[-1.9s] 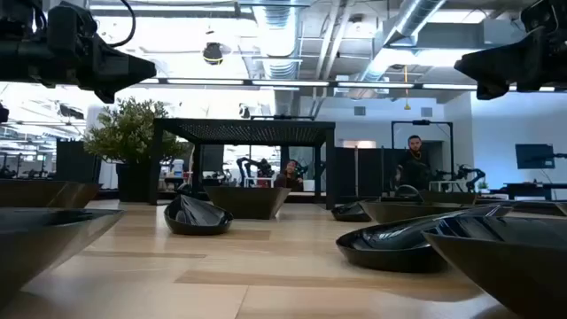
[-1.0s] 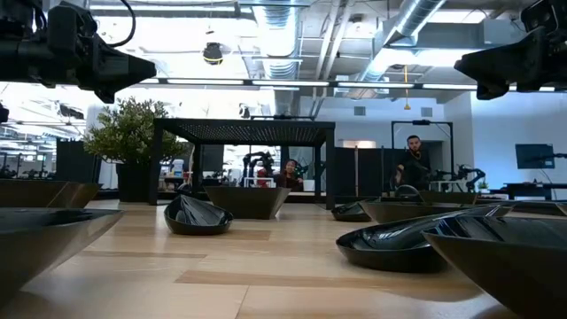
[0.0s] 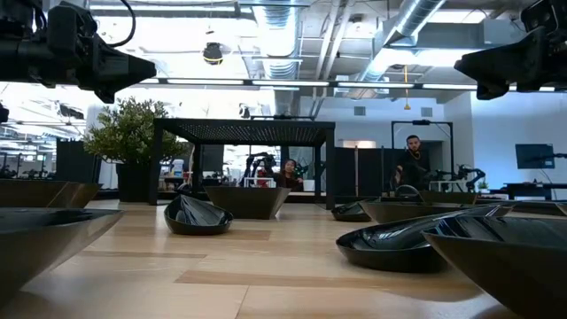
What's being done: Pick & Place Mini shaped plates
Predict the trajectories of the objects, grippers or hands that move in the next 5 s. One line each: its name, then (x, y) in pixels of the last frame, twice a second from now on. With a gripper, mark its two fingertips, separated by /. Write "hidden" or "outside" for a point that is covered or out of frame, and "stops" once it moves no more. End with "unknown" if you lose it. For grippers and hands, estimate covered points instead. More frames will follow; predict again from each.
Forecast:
black square mini bowl: (64, 198) (64, 198) (64, 198) (64, 198) (64, 198) (64, 198) (64, 198) (64, 198) (64, 198) (68, 198) (94, 180)
robot's left gripper: (154, 72)/(152, 68) (154, 72)/(152, 68) (154, 72)/(152, 68) (154, 72)/(152, 68) (154, 72)/(152, 68) (154, 70)/(152, 66) (155, 75)/(153, 70) (159, 63)/(151, 52) (85, 132)/(63, 114) (16, 176)/outside (24, 201)/(3, 199)
robot's right gripper: (461, 62)/(455, 65) (461, 62)/(455, 65) (461, 62)/(455, 65) (461, 62)/(455, 65) (461, 62)/(455, 65) (461, 62)/(455, 65) (458, 52)/(453, 56) (462, 14)/(457, 20) outside (340, 15)/(342, 26) (304, 37)/(309, 44)

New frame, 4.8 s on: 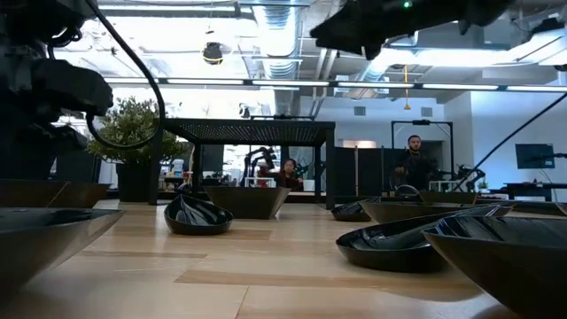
black square mini bowl: (71, 198) (128, 153) (185, 108) (204, 96) (198, 106) (195, 112) stops
robot's left gripper: (27, 202)/outside (43, 178)/(42, 178) (187, 79)/(186, 79) (194, 112)/(194, 112) (192, 117)/(191, 117) (203, 93)/(200, 96) (148, 67)/(137, 59) (73, 49)/(43, 25) outside outside outside
robot's right gripper: (308, 34)/(313, 43) (304, 33)/(309, 40) (304, 33)/(309, 40) (305, 34)/(309, 41) (305, 34)/(309, 41) (305, 35)/(309, 41) (297, 58)/(301, 62) (287, 42)/(293, 48) (284, 23)/(289, 32) outside/(289, 1) outside

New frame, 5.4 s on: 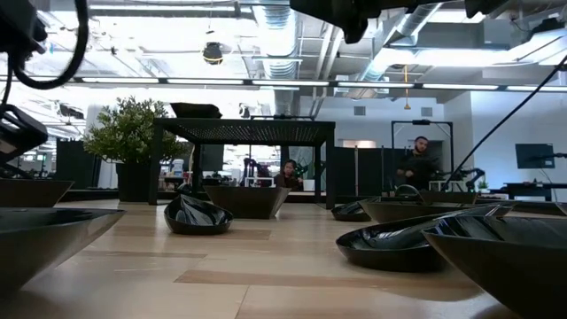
black square mini bowl: (25, 198) (75, 151) (125, 105) (170, 69) (194, 75) (198, 87) (197, 101) (196, 110) stops
black square mini bowl: (247, 202) (247, 202) (247, 202) (247, 202) (247, 202) (247, 202) (247, 202) (247, 202) (248, 202) (248, 201) (238, 177)
robot's left gripper: outside outside (9, 97)/(7, 97) (177, 40)/(177, 40) (196, 61)/(196, 61) (195, 90)/(195, 90) (207, 79)/(206, 82) (193, 17)/(188, 13) (170, 32)/(161, 26) (172, 28)/(163, 22) (164, 25)/(151, 16)
robot's right gripper: outside/(290, 1) outside/(290, 2) outside/(290, 2) outside/(290, 14) outside/(290, 14) (288, 1)/(290, 15) (284, 10)/(286, 23) (237, 109)/(239, 117) (239, 185)/(244, 181) (241, 194)/(244, 192) (239, 158)/(239, 158)

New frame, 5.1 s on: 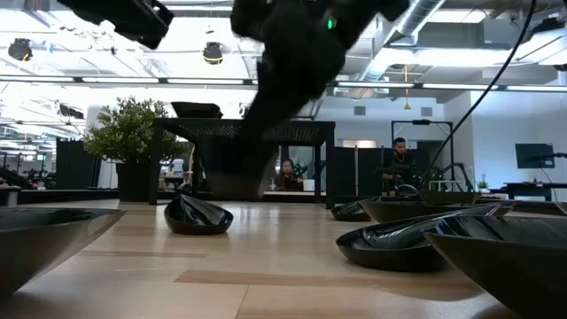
black square mini bowl: (235, 168) (227, 152) (218, 144) (224, 111) (230, 78) (226, 60) (192, 97) (190, 107) stops
robot's left gripper: (164, 35)/(149, 27) (188, 121)/(158, 121) (181, 123)/(168, 124) (169, 121)/(168, 121) (211, 96)/(210, 97) (227, 39)/(227, 39) (194, 93)/(194, 93) (209, 88)/(207, 90) (224, 45)/(220, 43) (181, 80)/(170, 75) (185, 108)/(177, 106)
robot's right gripper: (234, 138)/(234, 138) (230, 123)/(230, 123) (219, 112)/(219, 112) (210, 108)/(211, 111) (277, 8)/(273, 16) (342, 85)/(342, 85) (329, 112)/(329, 112) (321, 102)/(321, 102) (313, 88)/(313, 88) (312, 73)/(313, 76) (350, 119)/(352, 118)

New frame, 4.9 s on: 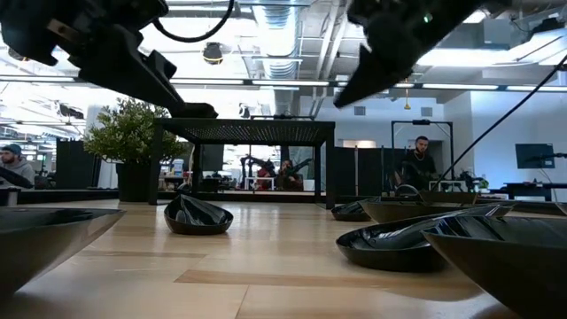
black square mini bowl: (447, 201) (447, 201) (447, 201) (447, 201) (447, 201) (447, 201) (448, 201) (452, 200) (457, 198) (378, 131) (304, 67)
robot's left gripper: (181, 106)/(172, 104) (196, 112)/(191, 109) (197, 111)/(192, 108) (197, 111)/(192, 108) (197, 110)/(192, 108) (197, 110)/(192, 108) (197, 110)/(192, 108) (197, 110)/(192, 108) (197, 110)/(192, 108) (197, 100)/(190, 96) (205, 8)/outside
robot's right gripper: (337, 107)/(339, 107) (401, 150)/(405, 147) (426, 184)/(437, 176) (431, 197)/(443, 191) (427, 197)/(437, 193) (426, 197)/(438, 193) (429, 204)/(440, 199) (429, 208)/(435, 203) (429, 203)/(429, 202) (349, 120)/(350, 120) (307, 33)/(307, 33)

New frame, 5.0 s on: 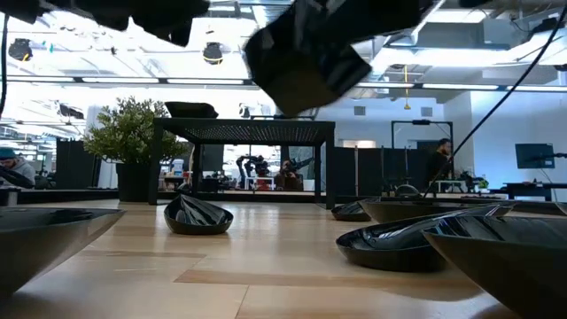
black square mini bowl: (304, 67) (275, 66) (271, 64) (262, 56) (261, 40) (259, 25) (235, 14) (193, 70) (199, 105) (210, 107) (210, 107)
robot's left gripper: (205, 8)/outside (235, 36)/(215, 26) (236, 39)/(220, 31) (228, 35)/(227, 35) (224, 33)/(223, 33) (214, 35)/(213, 35) outside (179, 67)/(179, 67) (188, 106)/(187, 106) (201, 87)/(201, 87) (201, 87)/(201, 88)
robot's right gripper: (307, 33)/(307, 33) (275, 48)/(275, 48) (272, 42)/(272, 42) (265, 29)/(263, 30) (251, 4)/(239, 16) outside outside/(372, 9) (349, 23)/(339, 33) (339, 34)/(330, 42) stops

